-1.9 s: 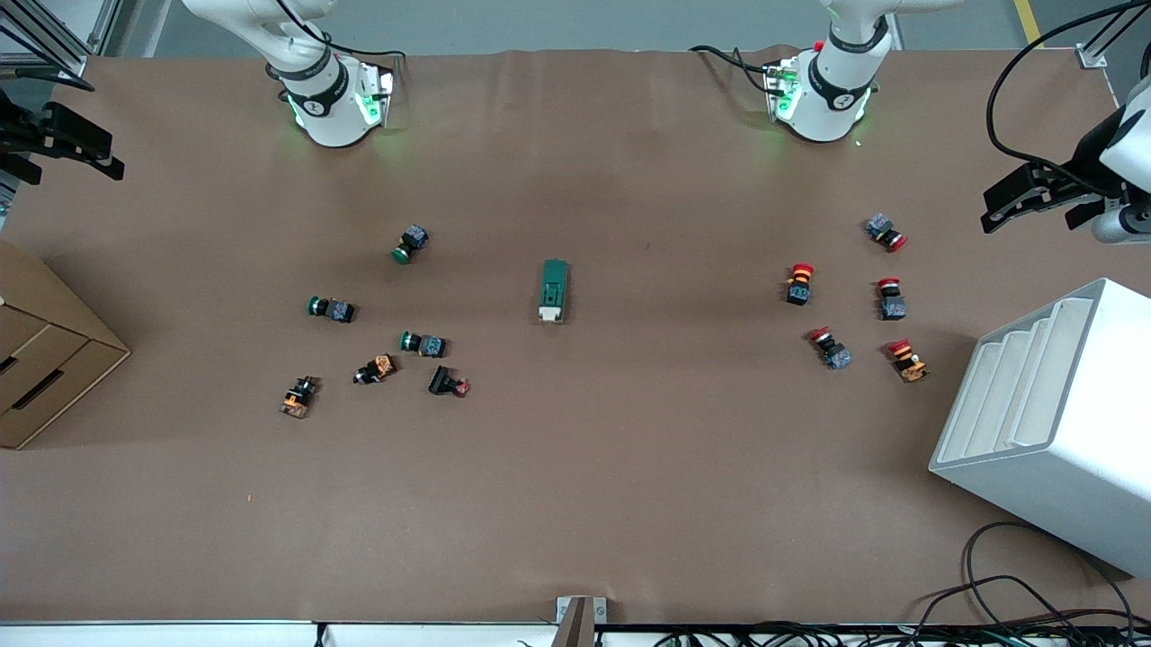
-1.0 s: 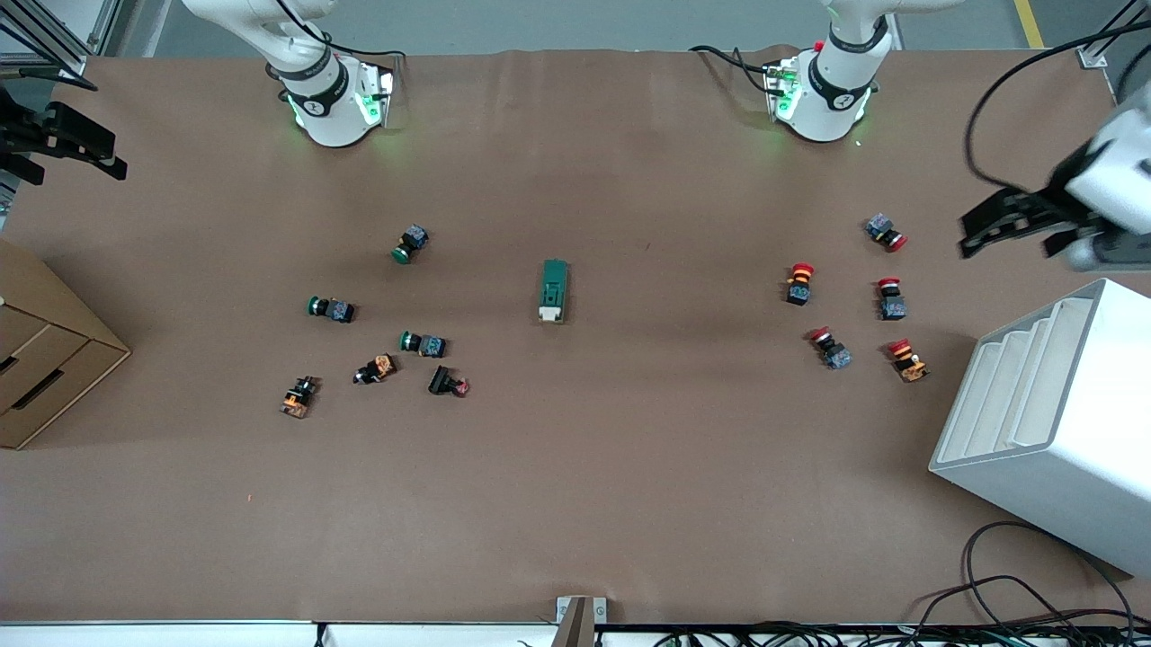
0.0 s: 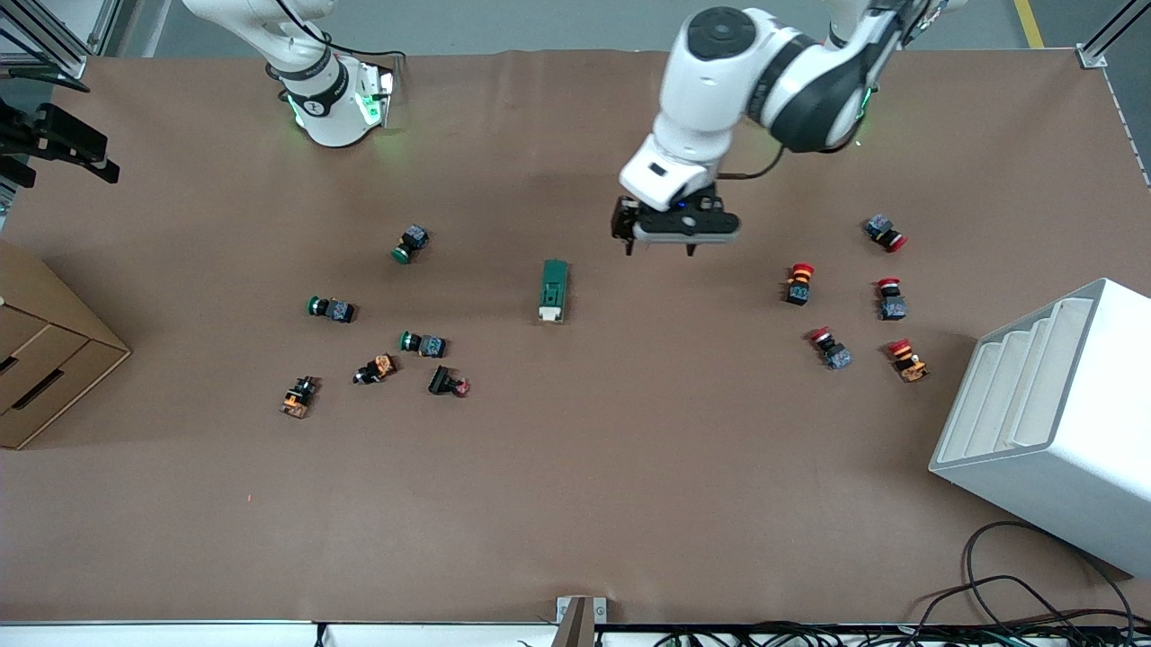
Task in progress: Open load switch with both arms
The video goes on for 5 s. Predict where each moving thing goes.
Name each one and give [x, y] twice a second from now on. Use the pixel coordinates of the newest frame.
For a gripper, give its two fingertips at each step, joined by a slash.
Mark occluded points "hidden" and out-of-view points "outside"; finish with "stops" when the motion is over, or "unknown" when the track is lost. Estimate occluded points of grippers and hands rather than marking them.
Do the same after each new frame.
robot's left gripper: [628, 252]/[684, 252] [577, 239]/[628, 237] [544, 231]/[590, 230] [543, 241]/[583, 244] [538, 253]/[579, 255] [536, 262]/[580, 266] stops
robot's right gripper: [36, 181]/[115, 177] [55, 249]/[130, 246] [96, 282]/[167, 278] [235, 283]/[291, 312] [389, 301]/[417, 348] [491, 309]/[501, 359] [529, 299]/[536, 346] [539, 271]/[546, 316] [539, 256]/[547, 302] [547, 241]/[556, 287] [542, 230]/[552, 275]

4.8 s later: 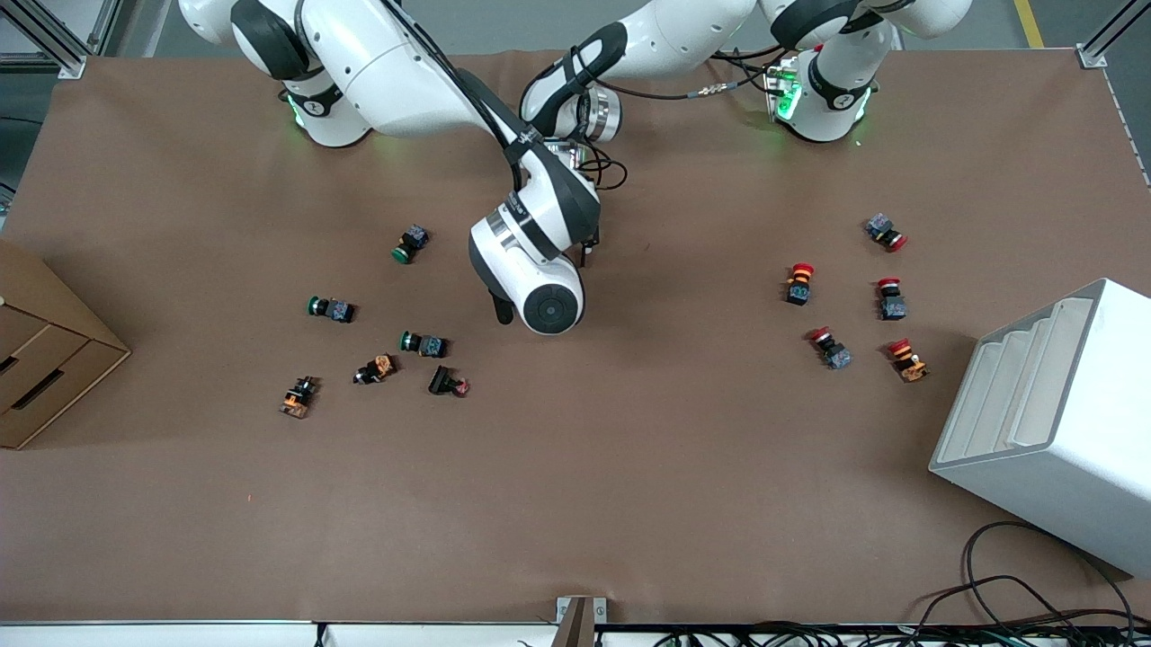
robot's left gripper: [538, 265]/[581, 267] [538, 265]/[581, 268] [538, 265]/[580, 268] [537, 265]/[580, 268] [537, 265]/[580, 268] [537, 266]/[580, 268] [533, 264]/[577, 267] [530, 254]/[576, 251] [531, 273]/[582, 261] [597, 328]/[654, 311] [689, 362]/[749, 340]
robot's right gripper: [544, 234]/[553, 279] [545, 225]/[555, 270] [546, 224]/[556, 268] [546, 224]/[557, 268] [545, 235]/[555, 280] [454, 301]/[489, 342] [309, 347]/[368, 367] [159, 324]/[225, 327] [59, 294]/[130, 292] [42, 276]/[116, 274] [26, 234]/[102, 231]

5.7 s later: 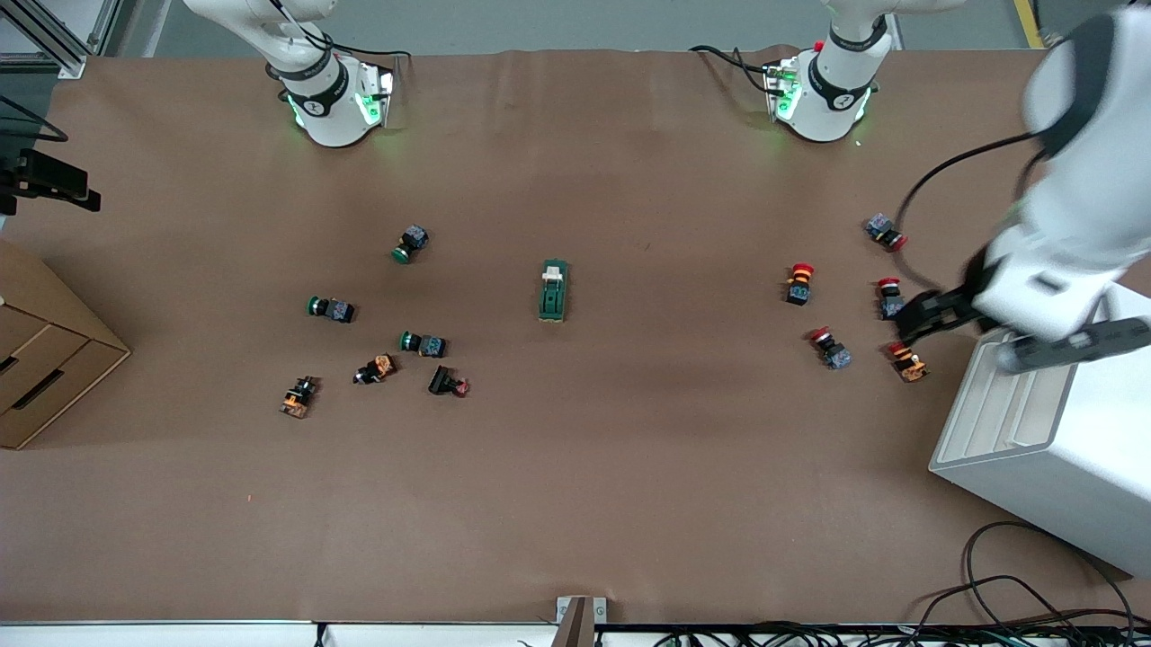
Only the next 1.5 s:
robot's left gripper: [895, 346]/[966, 331] [1011, 261]/[1088, 252] [1025, 200]/[1104, 192] [965, 186]/[1042, 185]
robot's right gripper: [17, 207]/[96, 203] [18, 200]/[97, 196] [21, 198]/[101, 193] [16, 177]/[97, 172]

